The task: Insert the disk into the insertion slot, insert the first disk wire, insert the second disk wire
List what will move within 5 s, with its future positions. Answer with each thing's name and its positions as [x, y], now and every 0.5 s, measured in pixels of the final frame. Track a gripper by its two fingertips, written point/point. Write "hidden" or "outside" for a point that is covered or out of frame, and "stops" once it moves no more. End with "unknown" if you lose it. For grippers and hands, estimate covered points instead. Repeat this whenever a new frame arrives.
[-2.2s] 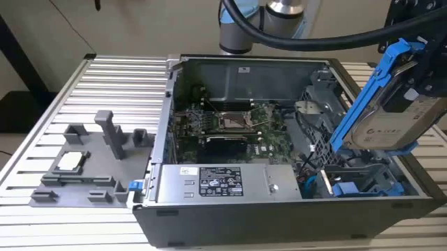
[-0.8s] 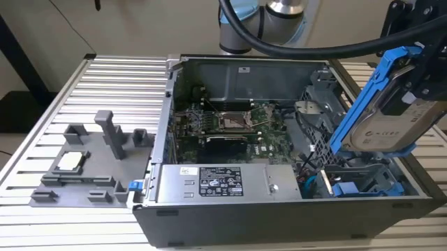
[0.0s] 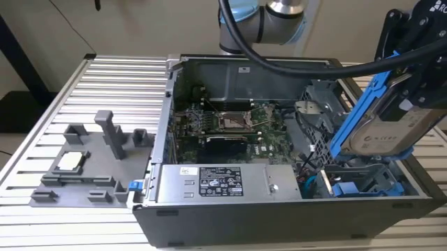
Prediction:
hard disk in blue caddy: [395, 112] [392, 115] [390, 119] [387, 122] [385, 126] [383, 129] [381, 133] [378, 137] [376, 140] [376, 142] [375, 144]
gripper: [378, 105]/[388, 117] [377, 108]/[388, 121] [376, 112]/[386, 124] [375, 115]/[385, 128] [373, 119]/[383, 131] [372, 123]/[382, 135] [370, 127]/[380, 139] [369, 130]/[379, 143] [368, 133]/[377, 145] stops

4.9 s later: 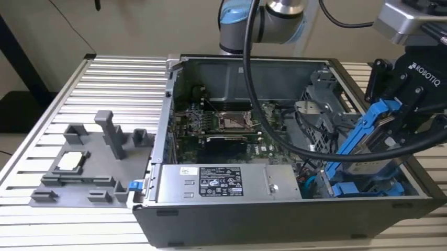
hard disk in blue caddy: [375, 144] [374, 147] [372, 150] [371, 153] [369, 156] [368, 158] [366, 161] [365, 163] [361, 171] [355, 181] [355, 181]
gripper: [367, 135]/[376, 148] [369, 137]/[378, 149] [366, 140]/[375, 152] [363, 143]/[372, 155] [361, 147]/[369, 159] [358, 150]/[365, 163] [356, 153]/[363, 165] [356, 153]/[363, 165] [355, 152]/[364, 166] [353, 148]/[367, 171] [356, 143]/[371, 166]

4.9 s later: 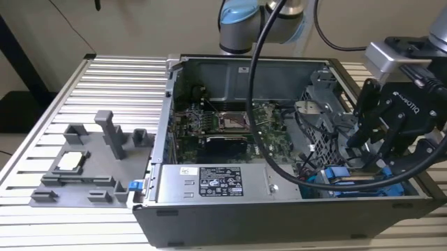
gripper: [355, 145]/[370, 168] [362, 136]/[378, 159] [367, 134]/[384, 157] [375, 133]/[393, 155] [376, 128]/[393, 149] [371, 125]/[388, 146] [372, 125]/[389, 145] [371, 125]/[387, 145] stops

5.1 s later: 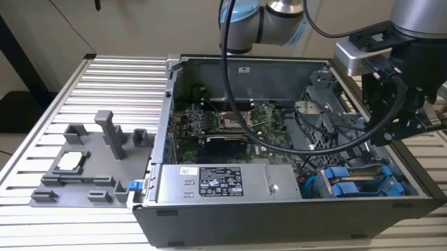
gripper: [373, 130]/[383, 142] [376, 134]/[379, 139] [376, 134]/[379, 138] [376, 134]/[379, 138] [373, 135]/[376, 140] [372, 137]/[375, 141] [375, 139]/[378, 143] [379, 142]/[382, 147] [382, 146]/[386, 151] [384, 153]/[388, 158] [384, 159]/[388, 164]

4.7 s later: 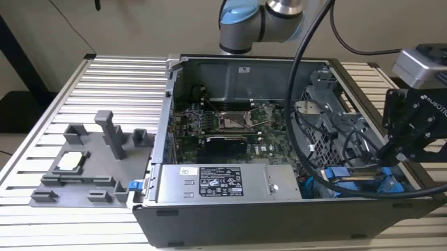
gripper: [385, 156]/[388, 161] [383, 159]/[387, 164] [380, 157]/[384, 162] [378, 156]/[381, 161] [375, 158]/[378, 162] [373, 159]/[376, 164] stops

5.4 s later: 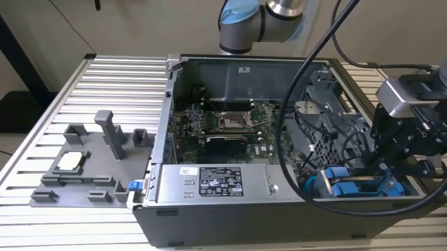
gripper: [370, 163]/[372, 168] [369, 163]/[372, 169] [370, 160]/[375, 168] [377, 152]/[382, 161] [384, 143]/[390, 152] [389, 139]/[395, 148] [388, 138]/[394, 147] [384, 133]/[390, 142] [380, 129]/[385, 138] [368, 126]/[373, 134] [353, 124]/[358, 132]

